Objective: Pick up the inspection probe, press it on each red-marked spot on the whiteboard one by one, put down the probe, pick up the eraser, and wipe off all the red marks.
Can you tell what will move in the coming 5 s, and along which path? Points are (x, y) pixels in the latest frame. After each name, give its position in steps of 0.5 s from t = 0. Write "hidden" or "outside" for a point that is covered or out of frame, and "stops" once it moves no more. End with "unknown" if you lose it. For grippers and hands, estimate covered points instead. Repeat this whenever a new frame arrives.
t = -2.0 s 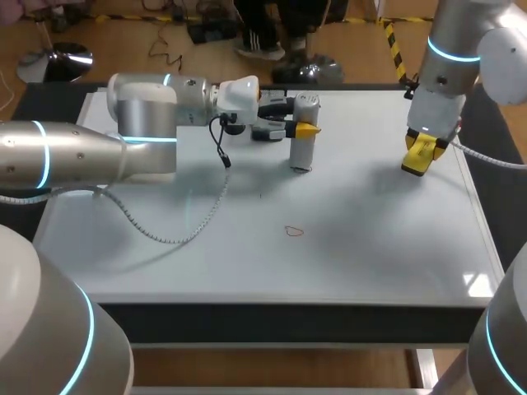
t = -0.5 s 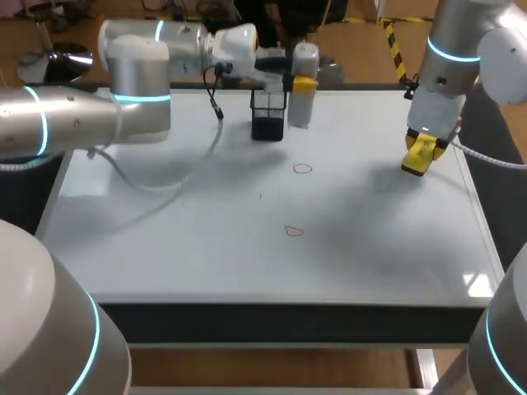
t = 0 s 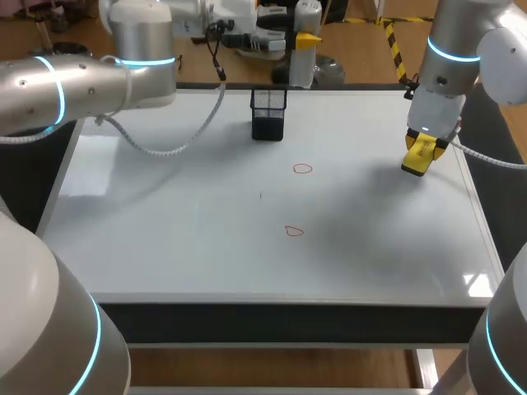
grey inspection probe: (305, 44) (306, 30) (307, 29) (307, 29) (307, 29) (307, 29) (307, 29) hidden hidden hidden (307, 29)
yellow whiteboard eraser: (420, 154) (420, 154) (420, 154) (420, 154) (380, 153) (339, 156) (306, 160) (305, 162) (304, 165) (314, 165) (338, 159)
robot's left gripper: (315, 26) (314, 15) stops
robot's right gripper: (425, 151) (425, 151) (425, 151) (424, 151) (383, 147) (337, 154) (301, 157) (294, 161) (299, 163) (317, 161) (334, 157)

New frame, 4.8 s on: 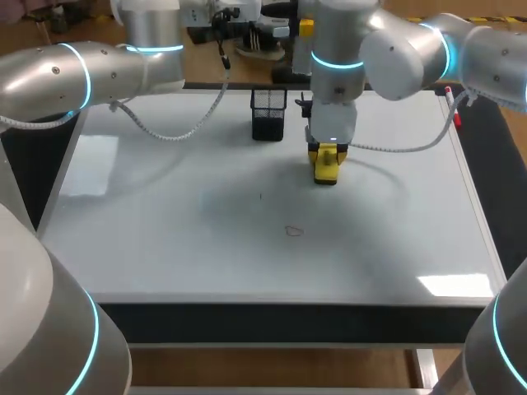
grey inspection probe: (307, 29) (307, 29) (307, 29) (307, 29) (309, 29) (323, 36) (333, 59) (333, 95) (328, 141) (316, 171) (309, 190)
yellow whiteboard eraser: (326, 164) (357, 153) (381, 156) (406, 159) (411, 160) stops
robot's left gripper: (317, 13) (317, 13) (317, 13) (317, 13) (317, 13) (335, 15) (348, 43) (347, 80) (344, 126) (328, 155) (322, 173)
robot's right gripper: (327, 160) (358, 149) (402, 154) (413, 156) stops

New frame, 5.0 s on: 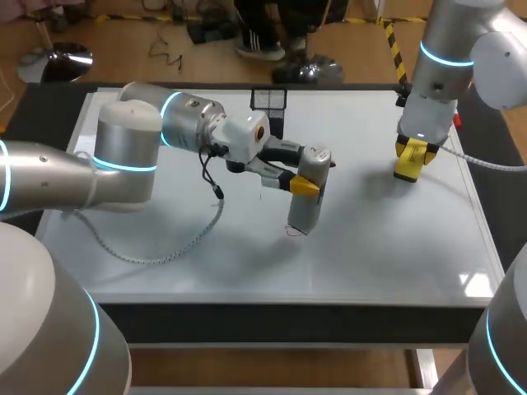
grey inspection probe: (309, 190) (307, 195) (306, 201) (302, 201) (301, 201) (301, 201) (301, 199) (280, 178) (248, 152) (212, 131) (190, 117)
robot's left gripper: (322, 173) (320, 180) (320, 186) (315, 188) (312, 188) (313, 188) (314, 188) (290, 166) (258, 140) (218, 115) (192, 101)

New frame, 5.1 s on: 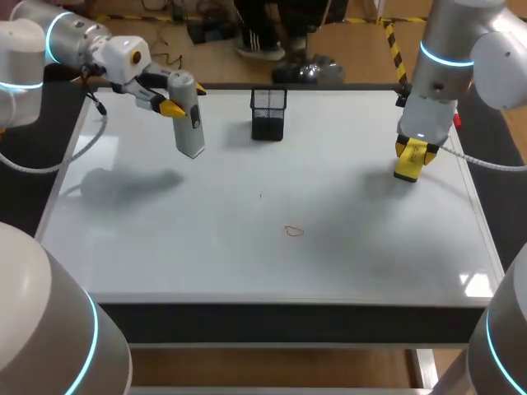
yellow whiteboard eraser: (411, 160) (411, 160) (385, 177) (347, 212) (306, 226) (288, 228) (290, 227) (313, 224) (326, 219) (306, 219) (294, 225)
robot's right gripper: (415, 157) (415, 157) (387, 173) (351, 207) (306, 222) (281, 226) (286, 222) (312, 219) (329, 214) (307, 214) (284, 224)

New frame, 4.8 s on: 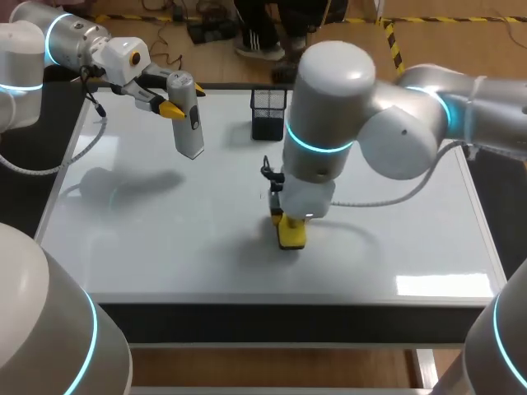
yellow whiteboard eraser: (291, 225) (300, 225) (309, 224) (326, 216) (333, 205) (336, 199) (332, 178) (326, 153) (324, 135) (324, 125) (325, 127)
robot's right gripper: (291, 220) (284, 226) (309, 221) (326, 217) (336, 199) (337, 200) (332, 176) (324, 147) (324, 126) stops

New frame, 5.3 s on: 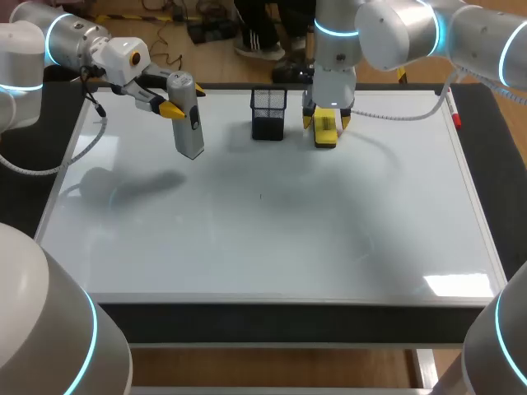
grey inspection probe: (185, 114) (185, 114) (185, 114) (185, 114) (188, 108) (192, 99) (196, 91) (216, 67) (238, 46) (250, 50) (261, 54)
robot's left gripper: (191, 100) (191, 100) (191, 100) (191, 100) (191, 100) (191, 100) (202, 77) (220, 46) (251, 24) (271, 28) (278, 35)
robot's right gripper: (326, 125) (333, 119) (351, 106) (369, 85) (377, 77) stops

